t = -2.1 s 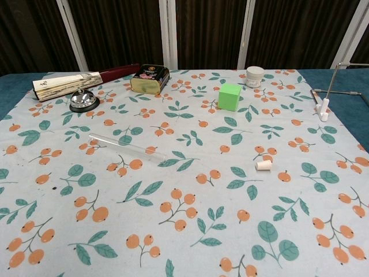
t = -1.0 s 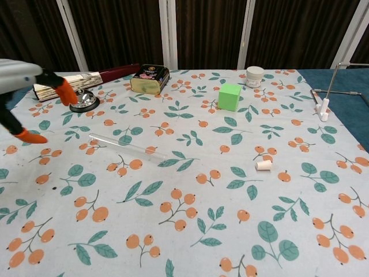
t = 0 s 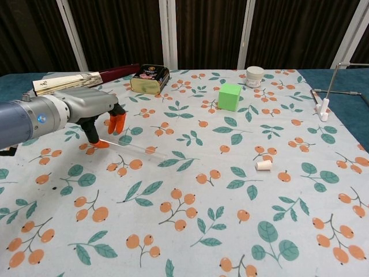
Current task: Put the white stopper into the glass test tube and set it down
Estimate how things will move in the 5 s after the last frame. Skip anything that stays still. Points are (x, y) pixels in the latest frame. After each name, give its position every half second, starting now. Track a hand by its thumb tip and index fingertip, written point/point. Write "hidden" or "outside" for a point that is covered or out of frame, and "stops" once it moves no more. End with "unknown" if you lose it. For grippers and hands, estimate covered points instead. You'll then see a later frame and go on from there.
glass test tube: (127, 147) (127, 147) (128, 149) (130, 143) (137, 133) (135, 97) (124, 60) (115, 45) (110, 35) stops
left robot hand: (108, 145)/(119, 133) (111, 145)/(121, 138) (111, 149)/(121, 141) (116, 151)/(122, 142) (123, 143)/(129, 133) (120, 111)/(125, 100) (109, 78)/(114, 66) (100, 65)/(105, 53) (94, 56)/(99, 44) stops
right robot hand: outside outside outside outside outside outside outside (319, 177)/(302, 149) (284, 173)/(274, 151) (274, 173)/(269, 157) (271, 173)/(268, 159)

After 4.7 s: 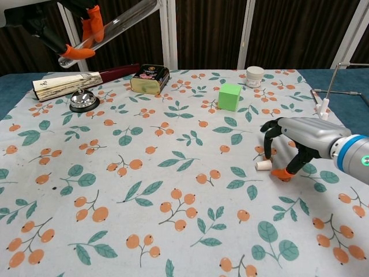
glass test tube: (110, 32) (109, 34) (109, 35) (110, 38) (119, 45) (138, 57) (154, 58) (160, 59) (164, 57) (167, 57) (173, 58)
white stopper: (264, 166) (264, 166) (264, 166) (266, 163) (271, 145) (281, 100) (287, 55) (285, 21) (273, 8) (256, 5) (242, 11)
left robot hand: (94, 53)/(99, 41) (94, 54)/(99, 42) (94, 56)/(98, 44) (95, 58)/(100, 46) (104, 64)/(109, 53) (123, 76)/(127, 65) (138, 76)/(142, 65) (146, 78)/(149, 68) (151, 77)/(153, 68) (154, 77)/(157, 68) (159, 79)/(161, 69)
right robot hand: (272, 173)/(268, 158) (271, 173)/(268, 159) (270, 172)/(267, 160) (270, 169)/(269, 157) (276, 152)/(275, 140) (286, 107)/(285, 94) (292, 63)/(291, 48) (289, 29)/(289, 13) (280, 14)/(276, 4) (263, 11)/(257, 0) (250, 16)/(244, 2)

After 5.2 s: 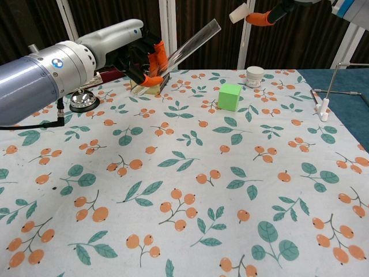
glass test tube: (175, 59) (178, 59) (179, 60) (180, 60) (183, 62) (185, 62) (185, 59) (187, 56) (187, 54) (187, 53) (183, 55)
white stopper: (239, 13) (235, 16) (237, 18) (238, 19) (238, 22) (238, 23) (239, 22) (237, 21) (235, 21) (234, 19) (231, 22)
left robot hand: (162, 80)/(164, 70) (165, 80)/(166, 69) (167, 80)/(168, 69) (168, 81)/(169, 71) (170, 83)/(172, 72) (171, 81)/(173, 71) (172, 77)/(173, 68) (173, 75)/(175, 65) (173, 74)/(175, 63) (174, 73)/(175, 63) (171, 76)/(172, 65)
right robot hand: (247, 18)/(240, 3) (243, 22)/(237, 6) (244, 24)/(238, 8) (245, 24)/(239, 9) (245, 26)/(238, 12) (246, 27)/(238, 13) (246, 26)/(238, 12) (244, 25)/(237, 11) (242, 26)/(236, 10) (244, 23)/(235, 4) (256, 24)/(247, 0)

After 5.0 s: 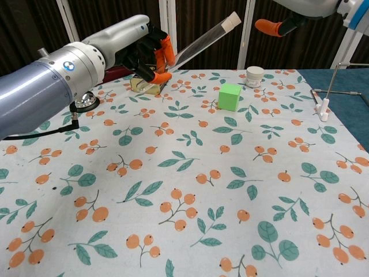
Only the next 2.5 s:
glass test tube: (183, 55) (168, 88) (159, 127) (151, 143) (155, 154) (155, 154)
white stopper: (231, 22) (214, 63) (205, 113) (197, 136) (194, 167) (194, 167)
left robot hand: (171, 76)/(172, 65) (154, 104)/(156, 95) (145, 139)/(149, 129) (135, 150)/(141, 138) (116, 147)/(130, 121) (70, 135)/(90, 78)
right robot hand: (256, 24)/(247, 0) (284, 23)/(277, 0) (288, 17)/(283, 0) (295, 23)/(290, 0) (315, 40)/(306, 3) (360, 77)/(333, 14)

